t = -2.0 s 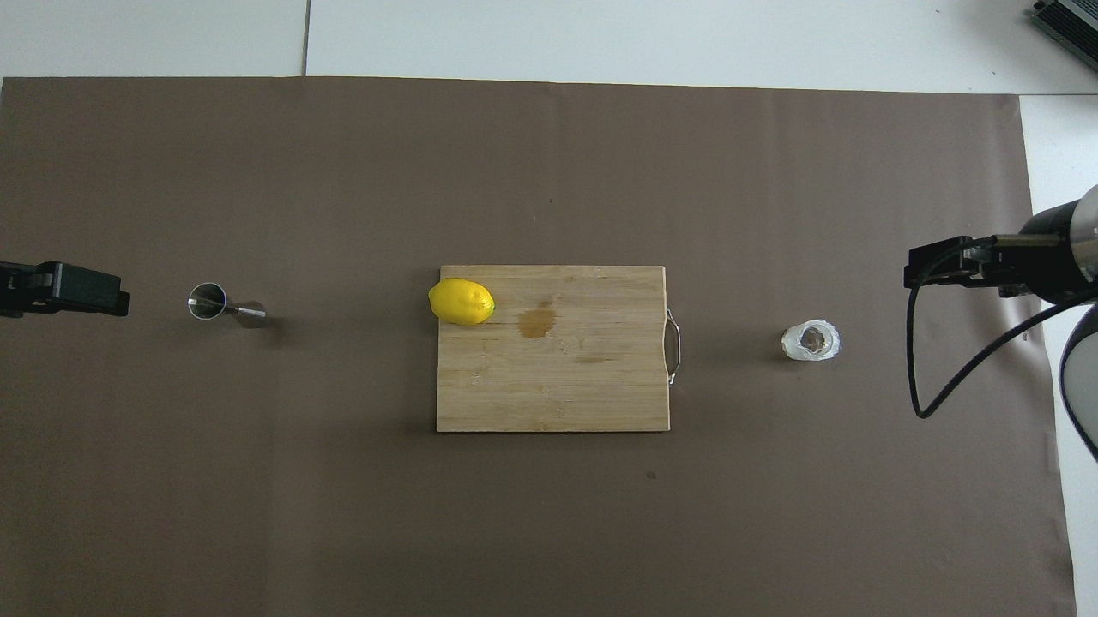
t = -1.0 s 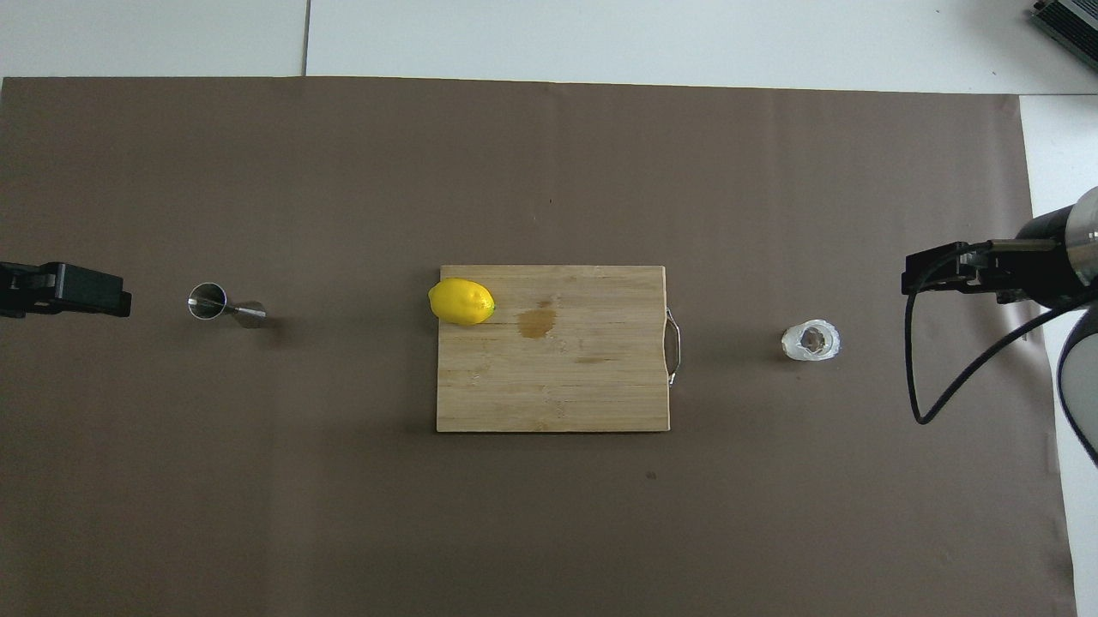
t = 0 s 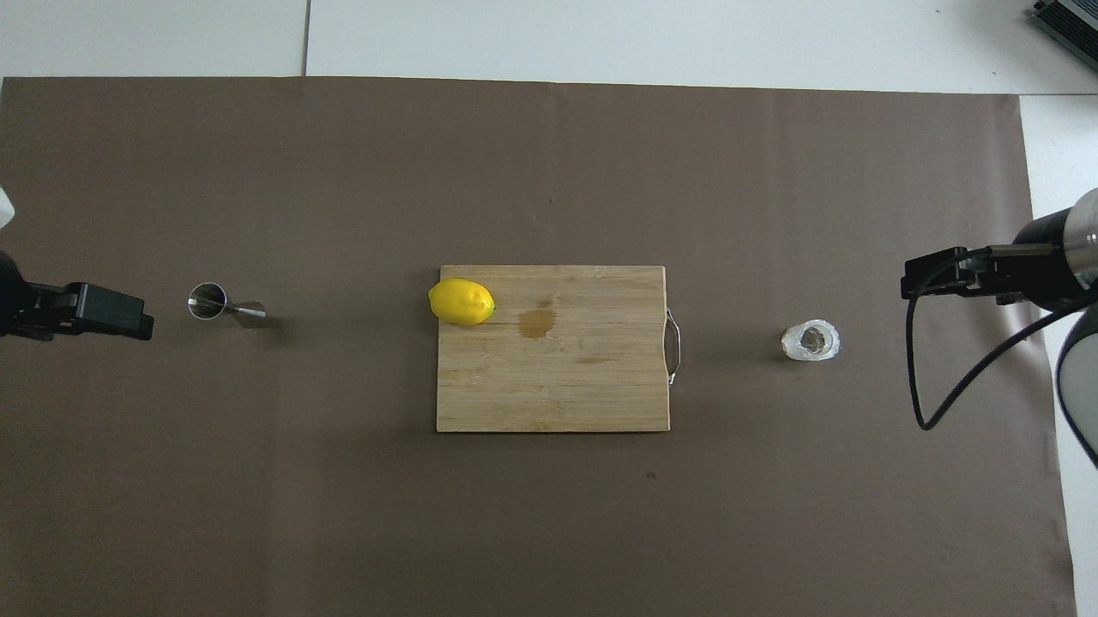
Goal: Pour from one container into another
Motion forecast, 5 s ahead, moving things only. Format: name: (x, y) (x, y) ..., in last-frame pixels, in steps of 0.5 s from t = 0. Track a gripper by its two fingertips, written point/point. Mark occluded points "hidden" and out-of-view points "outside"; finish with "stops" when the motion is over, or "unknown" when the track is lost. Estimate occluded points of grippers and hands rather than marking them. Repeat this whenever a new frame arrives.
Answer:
robot's left gripper: (140, 326)/(47, 328) (133, 334)/(59, 350) (147, 321)/(99, 353) (143, 330)/(102, 369) (141, 335)/(105, 378) (145, 321)/(116, 378) (179, 313)/(155, 377) (178, 295)/(167, 364) (176, 270)/(178, 339) (186, 274)/(192, 341) (200, 276)/(205, 342)

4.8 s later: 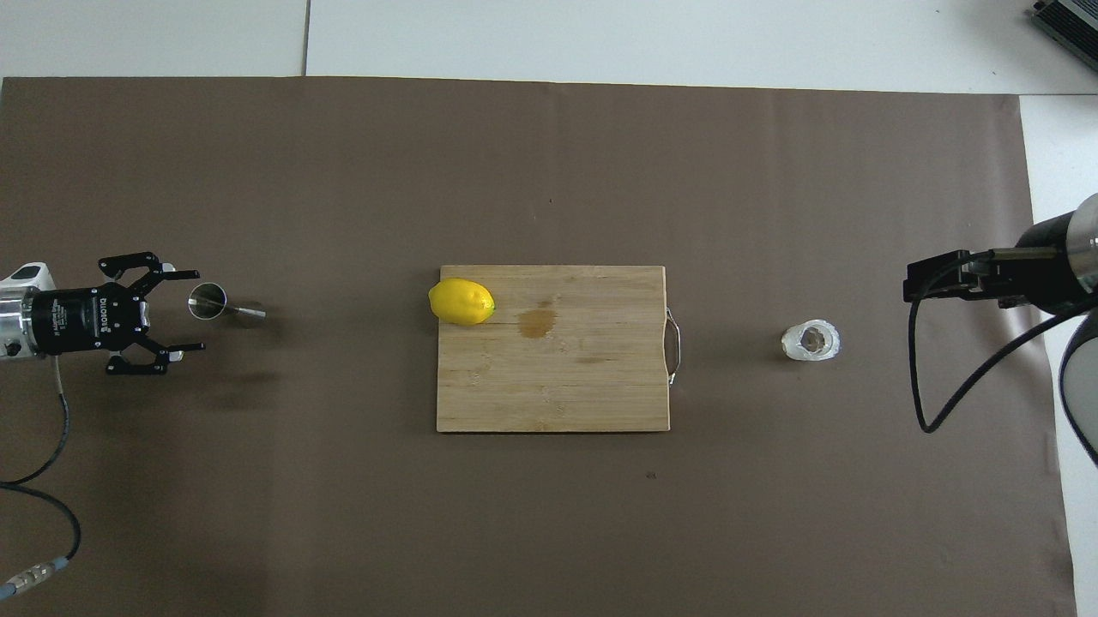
steel jigger: (223, 305) (223, 305) (223, 305) (223, 305) (223, 305) (223, 305) (223, 305) (225, 310) (225, 310) (228, 309) (252, 299)
robot's left gripper: (196, 275)/(201, 341) (205, 276)/(211, 340) (214, 276)/(220, 341) (216, 278)/(222, 338) (220, 279)/(225, 336) (218, 279)/(224, 335) (220, 281)/(225, 332) (224, 288)/(228, 324) (226, 290)/(229, 323) (228, 288)/(232, 320) (251, 278)/(253, 312)

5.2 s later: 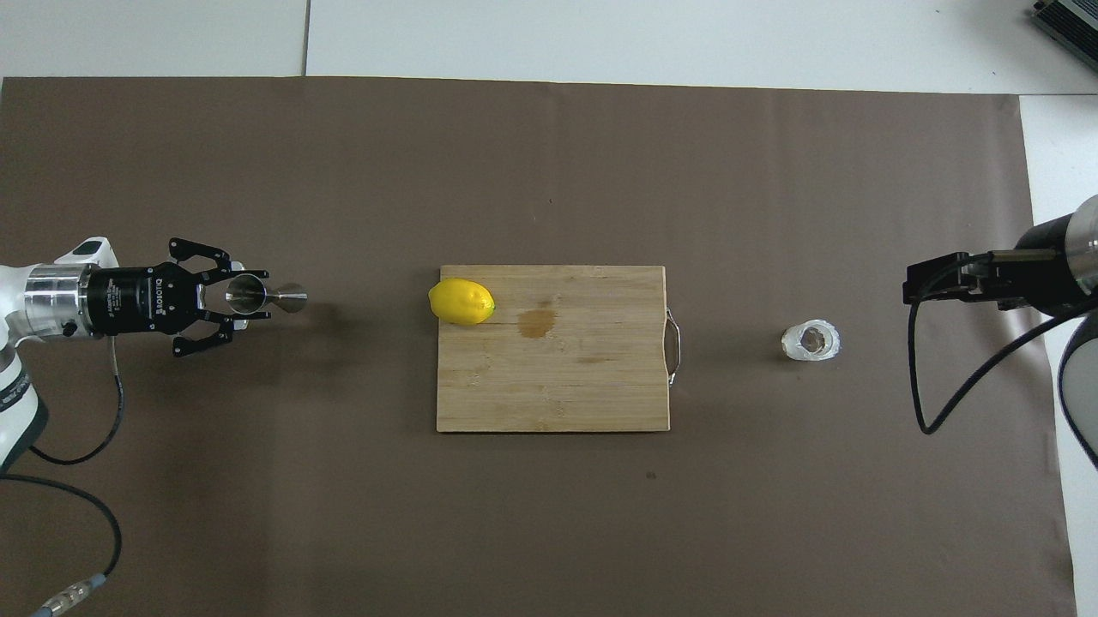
steel jigger: (263, 295) (338, 303) (414, 310) (487, 304) (561, 319) (577, 328) stops
robot's left gripper: (263, 275)/(265, 311) (339, 279)/(337, 318) (418, 289)/(416, 328) (497, 280)/(500, 317) (572, 294)/(581, 330) (585, 306)/(594, 340) (578, 302)/(588, 334) (581, 304)/(591, 336) (580, 304)/(590, 337) (567, 290)/(587, 354) (558, 268)/(579, 333)

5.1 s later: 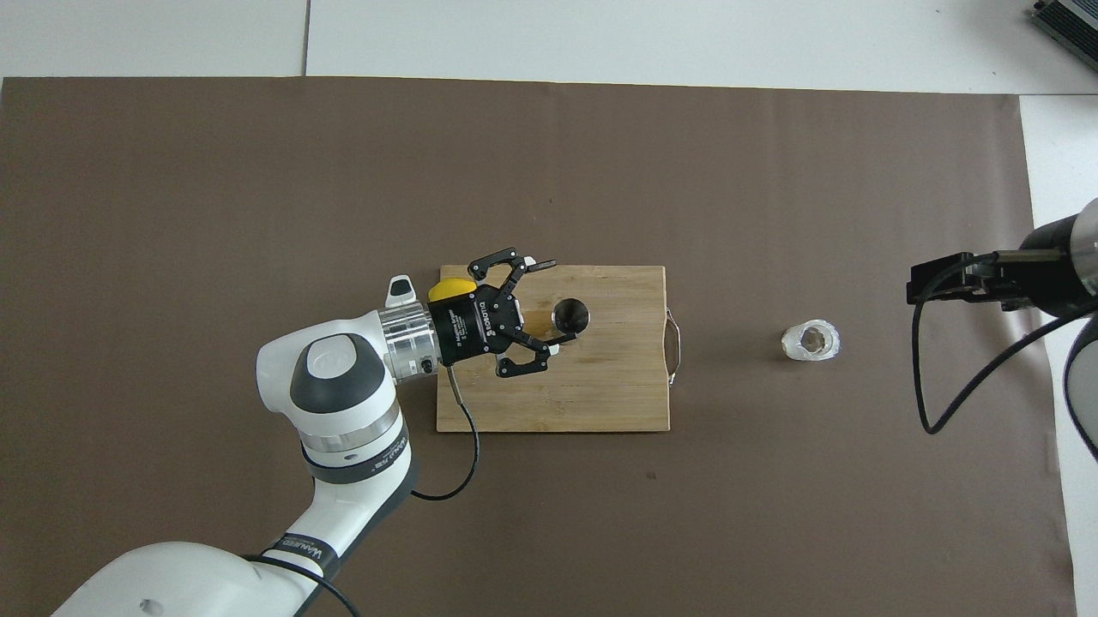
robot's left gripper: (551, 260)/(570, 327) (491, 258)/(490, 331) (437, 274)/(411, 341) (384, 278)/(337, 326) (317, 257)/(249, 283) (277, 244)/(195, 263) (245, 251)/(156, 262) (194, 252)/(104, 268) (171, 267)/(82, 286) (167, 261)/(79, 267) (172, 275)/(83, 286)
robot's right gripper: (1003, 298)/(913, 292) (1001, 298)/(912, 293) (995, 296)/(909, 306) (954, 295)/(893, 343) (915, 294)/(892, 359) (872, 293)/(871, 357) (848, 300)/(851, 361) (823, 311)/(830, 370) (810, 310)/(818, 369) (802, 315)/(812, 373) (798, 328)/(803, 360)

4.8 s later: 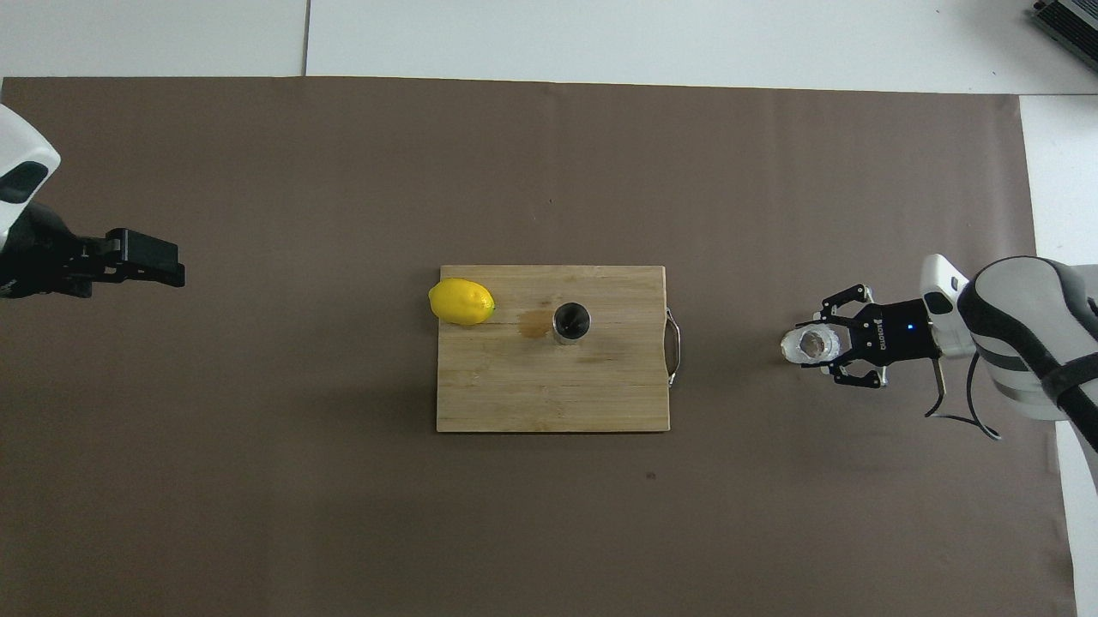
small clear glass: (810, 344) (806, 341) (783, 323) (746, 316) (700, 309) (662, 306) (632, 307) (608, 313) hidden hidden hidden
robot's left gripper: (173, 274)/(85, 285) (165, 284)/(76, 294) (163, 286)/(72, 296) (159, 302)/(68, 308) (134, 301)/(42, 301) stops
robot's right gripper: (798, 327)/(804, 362) (795, 325)/(799, 357) (771, 305)/(773, 339) (737, 301)/(738, 336) (687, 294)/(686, 331) (663, 290)/(661, 328) (632, 289)/(631, 328) (610, 293)/(612, 332) (607, 289)/(610, 327) stops

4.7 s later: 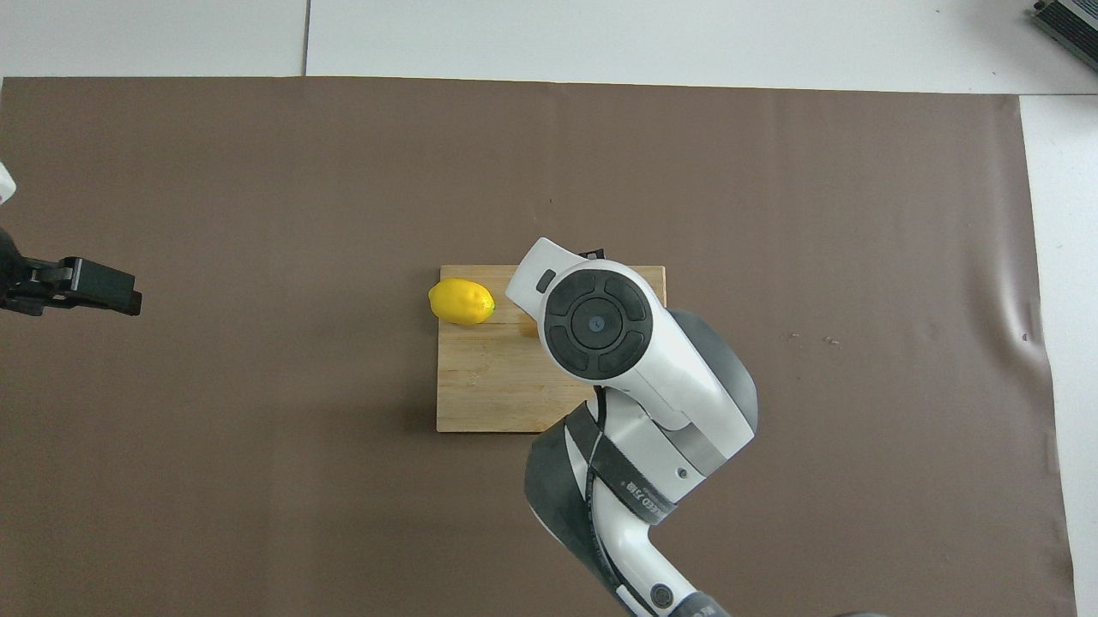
small clear glass: hidden hidden (618, 298) (618, 296) (616, 297) (617, 300) (623, 303) hidden (679, 290) (735, 300) (781, 316)
robot's right gripper: (602, 292)/(610, 330) (598, 289)/(610, 326) (599, 282)/(614, 318) (596, 281)/(613, 316) (599, 279)/(617, 313) (592, 288)/(608, 324) (602, 287)/(613, 326) (638, 269)/(642, 308) (678, 272)/(680, 309) (730, 281)/(730, 316) (775, 302)/(777, 336)

